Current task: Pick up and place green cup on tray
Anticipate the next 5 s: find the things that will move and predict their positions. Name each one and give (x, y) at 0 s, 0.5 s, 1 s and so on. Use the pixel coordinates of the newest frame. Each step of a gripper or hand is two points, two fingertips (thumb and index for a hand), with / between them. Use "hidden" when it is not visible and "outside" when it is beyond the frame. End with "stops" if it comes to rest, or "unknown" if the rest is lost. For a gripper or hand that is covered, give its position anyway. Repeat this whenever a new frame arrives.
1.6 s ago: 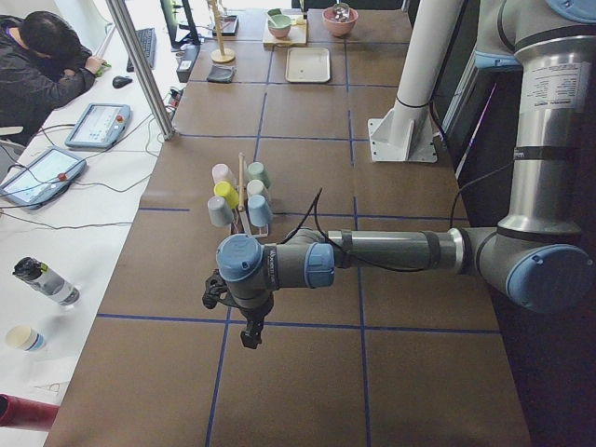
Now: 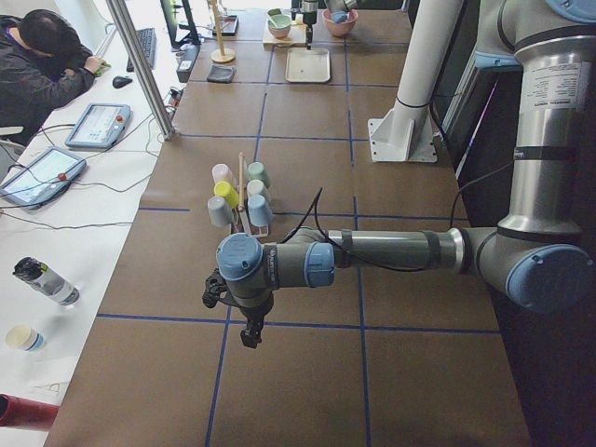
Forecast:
cream rectangular tray: (308, 65) (308, 65) (309, 65) (310, 66) (311, 67) (307, 67) (299, 66) (287, 81) (278, 101) (288, 121) (295, 134)
robot's right gripper: (311, 49)/(310, 45) (312, 50)/(311, 47) (312, 50)/(312, 48) (312, 50)/(312, 49) (312, 50)/(312, 50) (311, 49)/(311, 49) (305, 49)/(305, 49) (292, 63)/(292, 62) (286, 84)/(286, 83) (294, 105)/(294, 104) (301, 113)/(301, 113)

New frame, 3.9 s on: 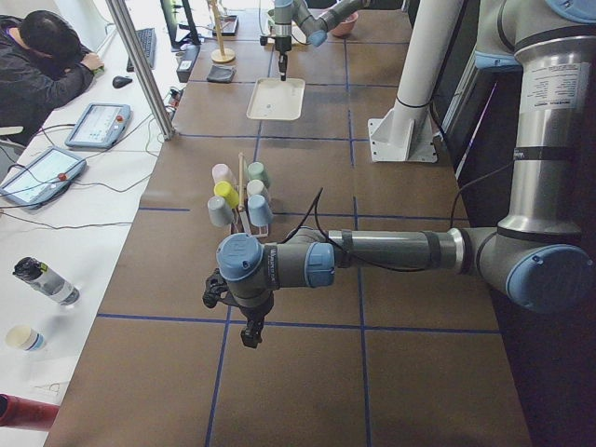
cream rectangular tray: (277, 99) (287, 119) (295, 134) (298, 136) stops
hand on the right: (97, 55)/(103, 63) (96, 54)/(103, 63) (96, 54)/(102, 63) (96, 54)/(102, 63) (96, 54)/(103, 63) (96, 54)/(105, 63) (98, 55)/(108, 63) (101, 56)/(111, 63) (105, 57)/(115, 63) stops
robot's left gripper: (258, 339)/(270, 306) (259, 340)/(270, 306) (259, 340)/(271, 306) (260, 339)/(271, 306) (260, 339)/(271, 306) (260, 339)/(271, 306) (260, 337)/(272, 304) (259, 336)/(271, 304) (257, 334)/(269, 301) (254, 332)/(267, 300) (232, 314)/(249, 284)
robot's right gripper: (285, 81)/(285, 81) (293, 103)/(293, 103) (300, 113)/(300, 112) (303, 115)/(303, 114) (304, 115)/(304, 114) (303, 114)/(303, 111) (287, 94)/(288, 87) (272, 53)/(271, 44) (280, 16)/(276, 6) (305, 4)/outside (312, 5)/outside

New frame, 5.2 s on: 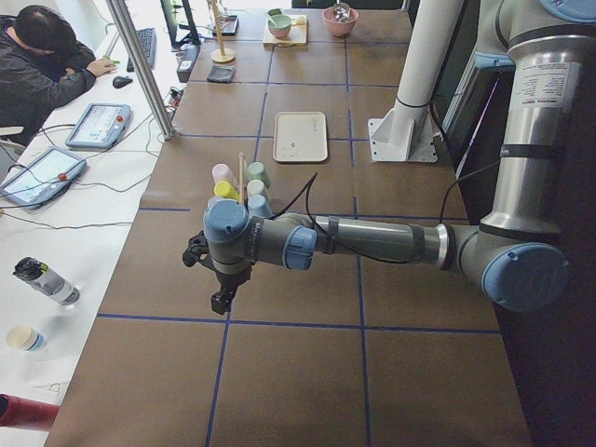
hand on the left: (68, 70)/(61, 79) (68, 70)/(61, 79) (68, 70)/(61, 79) (68, 70)/(60, 80) (68, 70)/(60, 80) (64, 62)/(57, 68) (55, 46)/(49, 46) (47, 30)/(41, 24) (44, 28)/(38, 23) (41, 27)/(35, 19) (38, 24)/(32, 14)
robot's left gripper: (227, 308)/(246, 279) (211, 268)/(234, 245) (204, 197)/(232, 185) (232, 165)/(259, 159) (241, 149)/(267, 154) (244, 148)/(268, 161) (247, 147)/(269, 161) (257, 147)/(277, 160) (259, 150)/(276, 163) (253, 157)/(270, 171) (250, 163)/(266, 177)

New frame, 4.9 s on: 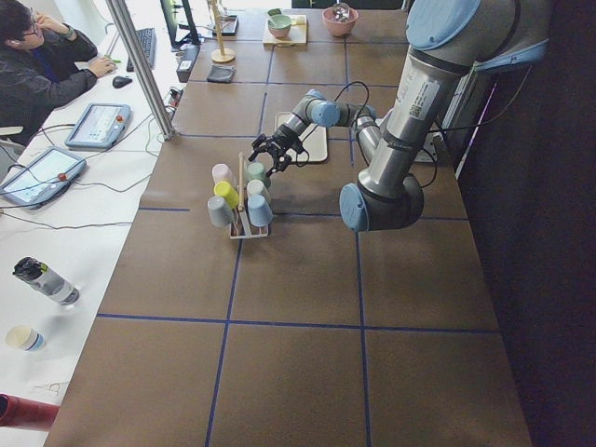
green cup: (259, 175) (259, 175) (259, 175) (259, 175) (257, 173) (254, 166) (249, 154) (250, 141) (262, 129) (277, 119) (284, 111)
hand on the left: (38, 24)/(32, 14) (39, 24)/(32, 14) (39, 24)/(32, 14) (39, 24)/(33, 14) (39, 24)/(33, 14) (47, 27)/(43, 17) (64, 33)/(64, 24) (64, 37)/(66, 30) (63, 39)/(68, 35) (65, 41)/(73, 40) (65, 42)/(75, 42)
robot's left gripper: (251, 163)/(266, 177) (250, 167)/(266, 181) (249, 172)/(264, 186) (248, 174)/(264, 189) (249, 176)/(260, 187) (247, 172)/(258, 182) (243, 157)/(253, 168) (242, 139)/(253, 152) (254, 131)/(267, 144) (269, 117)/(283, 126) (276, 111)/(290, 113)

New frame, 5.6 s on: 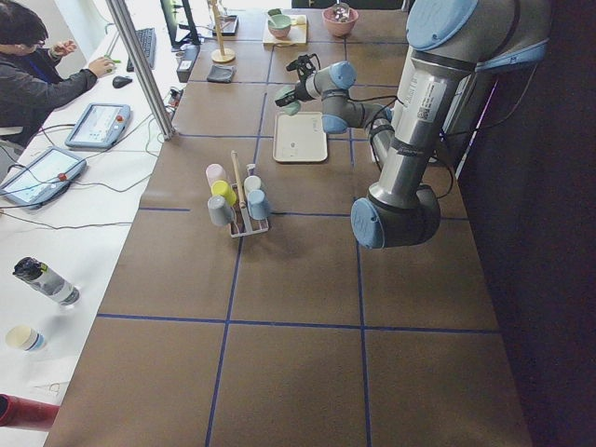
green cup: (288, 101) (286, 103) (285, 116) (285, 121) (285, 124) stops
hand on the left: (65, 44)/(75, 43) (65, 44)/(76, 44) (66, 44)/(77, 45) (67, 45)/(78, 47) (68, 46)/(79, 49) (69, 46)/(80, 51) (67, 52)/(77, 57) (64, 62)/(72, 66) (62, 70)/(68, 74) (71, 67)/(79, 69) (76, 65)/(85, 66)
robot's left gripper: (277, 103)/(289, 96) (276, 105)/(287, 94) (277, 119)/(287, 110) (276, 123)/(289, 114) (277, 122)/(290, 114) (278, 127)/(293, 119) (280, 132)/(295, 124) (280, 122)/(297, 113) (268, 115)/(286, 106) (261, 109)/(279, 102) (259, 106)/(278, 100)

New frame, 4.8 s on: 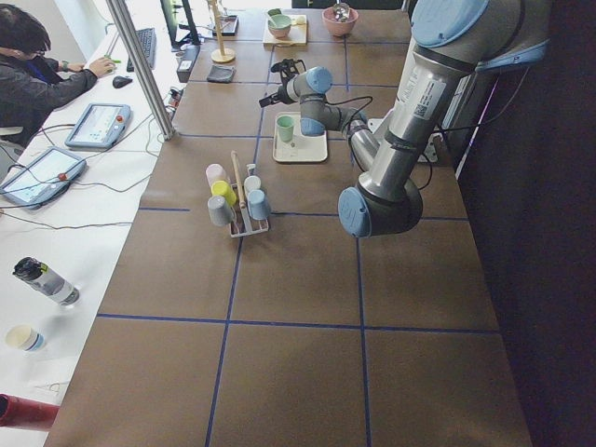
hand on the left: (76, 65)/(85, 66) outside outside outside outside outside outside outside outside outside (56, 56)/(62, 54)
robot's left gripper: (261, 104)/(280, 98) (255, 115)/(275, 111) (241, 141)/(263, 132) (222, 194)/(239, 175) (219, 261)/(234, 235) (255, 335)/(269, 303) (268, 355)/(279, 321) stops

